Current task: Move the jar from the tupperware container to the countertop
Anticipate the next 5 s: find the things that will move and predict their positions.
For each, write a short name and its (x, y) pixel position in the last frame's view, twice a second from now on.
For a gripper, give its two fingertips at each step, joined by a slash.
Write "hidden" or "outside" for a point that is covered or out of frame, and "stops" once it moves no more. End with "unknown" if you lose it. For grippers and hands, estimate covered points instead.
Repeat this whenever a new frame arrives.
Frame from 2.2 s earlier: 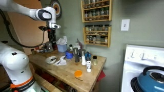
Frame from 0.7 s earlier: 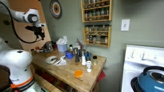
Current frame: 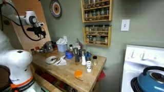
gripper: (45, 38)/(40, 37) (48, 39)/(42, 40) (49, 40)/(44, 41) (50, 41)/(45, 42) (51, 41)/(46, 42) (51, 40)/(46, 41) (51, 41)/(46, 42) (52, 42)/(47, 43) (52, 41)/(48, 42) (52, 38)/(47, 39) (51, 39)/(47, 40)

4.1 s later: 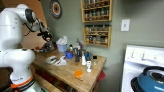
clear glass jar: (51, 45) (50, 45) (50, 46) (50, 46) (51, 44) (52, 42) (53, 44) (59, 45) (61, 46) (63, 48) (63, 48)
gripper: (52, 40)/(48, 41) (51, 38)/(47, 39) (51, 39)/(47, 40) (51, 41)/(47, 42) (51, 39)/(47, 39) (53, 37)/(49, 38) (55, 40)/(51, 40) (60, 40)/(56, 40) (63, 42)/(60, 42) (63, 43)/(61, 43) (63, 44)/(60, 44)

